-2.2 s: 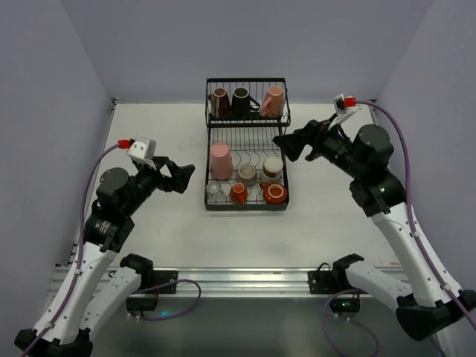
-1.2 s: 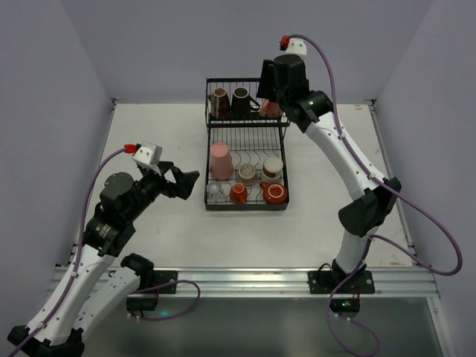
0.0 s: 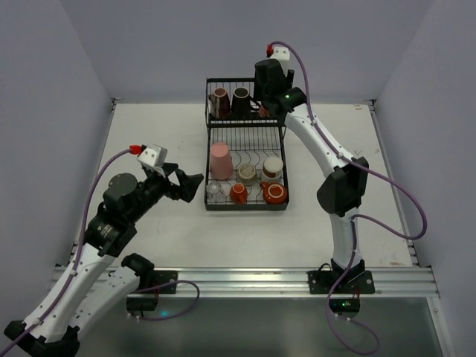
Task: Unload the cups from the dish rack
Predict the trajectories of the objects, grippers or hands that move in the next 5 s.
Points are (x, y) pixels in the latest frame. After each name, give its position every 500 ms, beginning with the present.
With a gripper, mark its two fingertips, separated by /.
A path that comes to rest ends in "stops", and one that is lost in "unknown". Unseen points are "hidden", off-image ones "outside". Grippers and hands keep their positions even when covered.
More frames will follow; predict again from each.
pink mug with handle: (272, 102) (269, 95) (265, 96) (254, 124) (234, 126) (179, 104) (144, 139) (147, 158) stops
robot's left gripper: (178, 165)/(203, 175) (181, 165)/(205, 174) (211, 139)/(228, 145) (237, 135)/(242, 135) (238, 128)/(238, 128) (168, 77)/(169, 77) (151, 139)/(152, 139) (153, 152)/(154, 152) (147, 158)/(154, 156) (137, 153)/(156, 148) (137, 139)/(157, 133)
robot's right gripper: (264, 91)/(282, 92) (263, 80)/(280, 82) (281, 70)/(295, 76) (260, 115)/(265, 119) (250, 123)/(253, 127) (251, 136)/(262, 135) (258, 148)/(275, 143) (256, 149)/(275, 145) (253, 149)/(273, 145) (247, 132)/(268, 128) (246, 116)/(266, 112)

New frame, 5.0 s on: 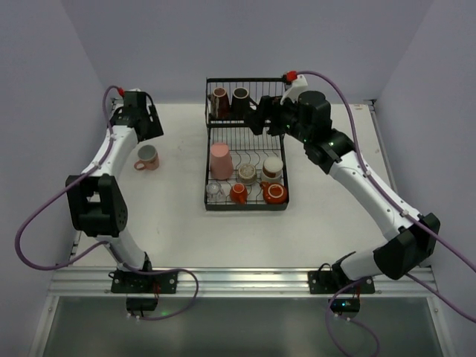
black mug: (242, 103) (242, 103) (242, 103) (243, 102) (251, 98) (254, 112) (248, 133) (246, 135) (234, 130) (178, 112) (168, 144)
robot's left gripper: (136, 139)/(156, 133) (163, 138)/(184, 139) (177, 148)/(196, 154) (179, 151)/(198, 156) (198, 138)/(210, 142) (226, 133)/(231, 136) (233, 134)/(237, 136) (239, 135)/(243, 136) (239, 130)/(239, 130) (168, 100)/(169, 100) (177, 142)/(178, 142)
robot's right gripper: (246, 118)/(267, 115) (238, 102)/(260, 92) (235, 106)/(253, 92) (234, 102)/(246, 93) (245, 79)/(260, 76) (250, 116)/(257, 117) (251, 127)/(256, 127) (244, 131)/(248, 130) (243, 129)/(247, 129) (253, 140)/(265, 134) (257, 149)/(274, 142)

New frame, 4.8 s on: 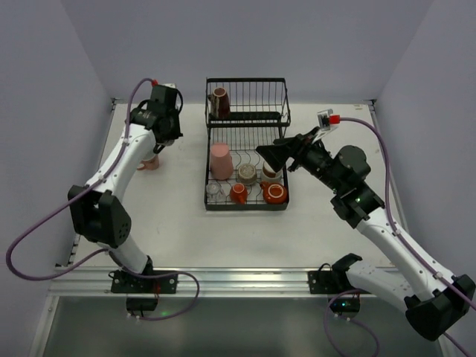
black mug: (166, 137) (173, 158) (171, 161) (171, 162) (171, 162) hidden hidden hidden (171, 162) stops
brown striped mug: (219, 103) (219, 103) (219, 103) (219, 103) (219, 103) (219, 103) (219, 103) (219, 103) (223, 95) (233, 102) (235, 117)
robot's left gripper: (172, 135)/(173, 135) (181, 156)/(182, 156) (178, 163)/(182, 163) (170, 155)/(186, 156) (170, 123)/(191, 123) (166, 142)/(186, 146) (172, 148)/(191, 151) (176, 147)/(195, 152) (188, 134)/(203, 138) (209, 125)/(217, 126) (230, 127)/(235, 128)
robot's right gripper: (258, 147)/(274, 140) (256, 150)/(273, 143) (254, 151)/(271, 145) (248, 138)/(266, 131) (233, 109)/(248, 103) (215, 103)/(233, 94) (213, 102)/(230, 94) (212, 95)/(225, 89) (219, 85)/(232, 84) (237, 89)/(247, 91) (241, 104)/(247, 106)

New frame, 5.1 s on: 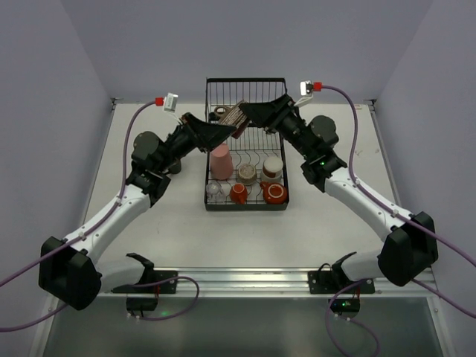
brown striped mug: (235, 119) (227, 119) hidden (143, 186) (143, 191) (141, 191) (139, 191) hidden (138, 191) stops
robot's left gripper: (231, 126)/(236, 127) (225, 125)/(226, 125) (156, 155)/(158, 154) (150, 188)/(151, 187) (151, 193)/(153, 192) (136, 193)/(153, 187) (129, 170)/(151, 162) (194, 154)/(218, 155) (208, 155)/(233, 157) (211, 151)/(229, 153) (206, 139)/(224, 141)
robot's right gripper: (241, 105)/(246, 107) (235, 121)/(243, 123) (250, 138)/(264, 130) (257, 150)/(275, 140) (252, 157)/(271, 147) (241, 164)/(260, 153) (229, 169)/(249, 157) (250, 168)/(270, 156) (252, 172)/(272, 160) (250, 173)/(270, 162) (249, 170)/(267, 161)

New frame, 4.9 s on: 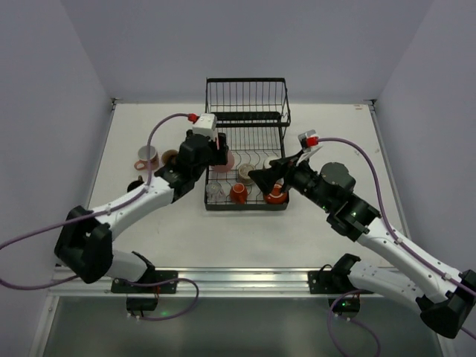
tall pink tumbler: (222, 155) (227, 153) (232, 147) (236, 147) (245, 146) (295, 119) (329, 126) (318, 133) stops
robot's left gripper: (208, 145)/(227, 147) (205, 141)/(219, 144) (215, 145)/(223, 150) (213, 142)/(221, 148) (225, 148)/(229, 155) (191, 147)/(213, 156) (186, 173)/(210, 182) (190, 176)/(214, 187) (190, 177)/(214, 187) (193, 180)/(216, 189) (235, 179)/(258, 190)
robot's right gripper: (249, 172)/(269, 161) (241, 173)/(253, 165) (240, 174)/(246, 165) (261, 170)/(269, 155) (246, 164)/(248, 162) (289, 126)/(290, 126) (328, 123)/(330, 123) (307, 132)/(309, 132) (303, 136)/(313, 136) (300, 128)/(320, 129) (303, 150)/(320, 154)

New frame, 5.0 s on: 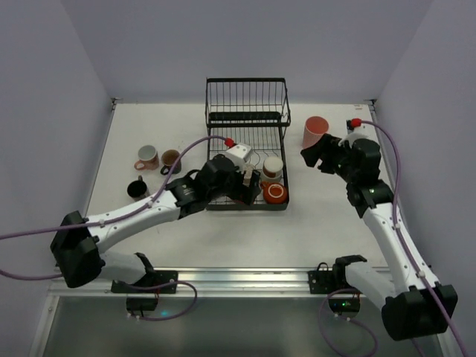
white cup with brown band: (272, 169) (272, 169) hidden hidden (266, 151) (272, 146) (282, 161) (280, 157) (309, 137) hidden (342, 140)
robot's left gripper: (235, 179)/(258, 190) (264, 162)/(286, 175) (264, 156)/(286, 168) (262, 158)/(283, 170) (259, 155)/(276, 164) (263, 137)/(279, 144) (276, 154)/(283, 157) (274, 155)/(282, 158) (215, 155)/(236, 166) (195, 179)/(219, 192) (199, 184)/(222, 199)
robot's right gripper: (303, 151)/(320, 154) (310, 162)/(325, 162) (306, 166)/(321, 166) (302, 168)/(317, 168) (298, 167)/(312, 167) (285, 174)/(293, 174) (281, 180)/(285, 171) (279, 168)/(279, 168) (310, 142)/(311, 143) (341, 151)/(343, 152) (337, 138)/(338, 139)

